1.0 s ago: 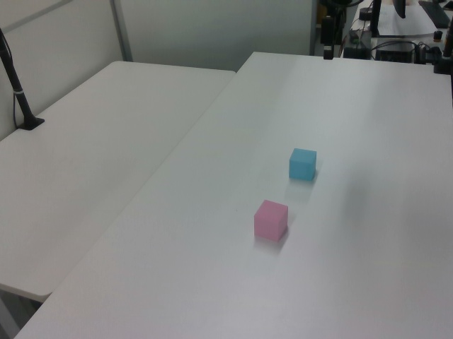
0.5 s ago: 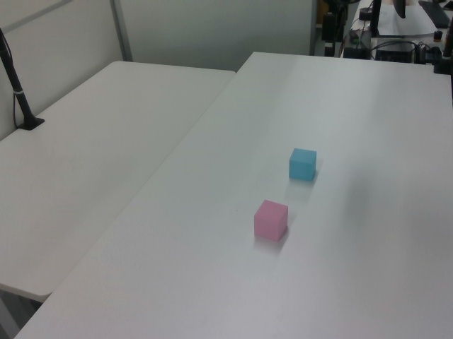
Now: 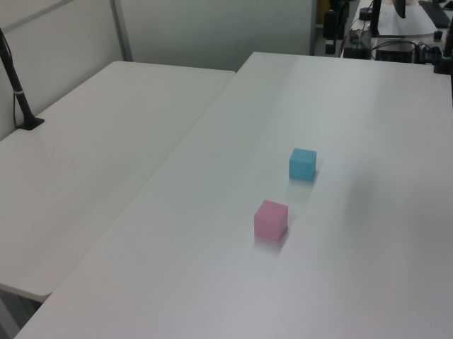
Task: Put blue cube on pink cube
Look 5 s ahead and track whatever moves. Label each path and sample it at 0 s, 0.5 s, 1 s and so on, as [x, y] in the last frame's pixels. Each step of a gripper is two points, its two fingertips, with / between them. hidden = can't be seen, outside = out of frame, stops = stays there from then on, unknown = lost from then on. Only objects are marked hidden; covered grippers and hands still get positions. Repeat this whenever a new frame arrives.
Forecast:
blue cube: [303, 165] [303, 165] [303, 165] [303, 165] [303, 165] [303, 165] [303, 164] [302, 157] [310, 98] [312, 76] [301, 110]
gripper: [339, 42]/[330, 55] [338, 43]/[329, 57] [331, 55]/[323, 68] [323, 93]/[315, 107] [315, 134]/[308, 150] [311, 149]/[304, 166] [308, 160]/[302, 176] [306, 160]/[301, 171] [313, 99]/[308, 110] [317, 73]/[313, 83] [307, 102]/[302, 113]

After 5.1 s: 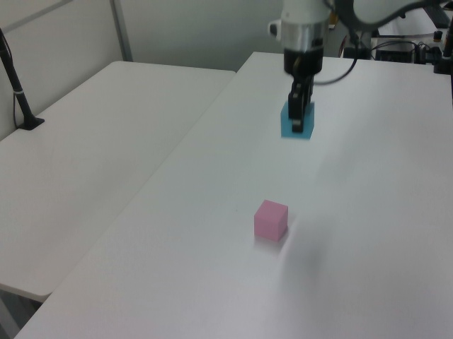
blue cube: [297, 120] [277, 155] [267, 184] [270, 197] [273, 202] stops
gripper: [303, 119]/[298, 131] [284, 152]/[275, 166] [274, 182]/[264, 196] [278, 194]/[269, 209] [280, 195]/[267, 214] [279, 178]/[264, 200] [304, 121]/[291, 143] [326, 72]/[318, 91] [343, 31]/[334, 45] [349, 29]/[340, 43] [350, 29]/[341, 42]

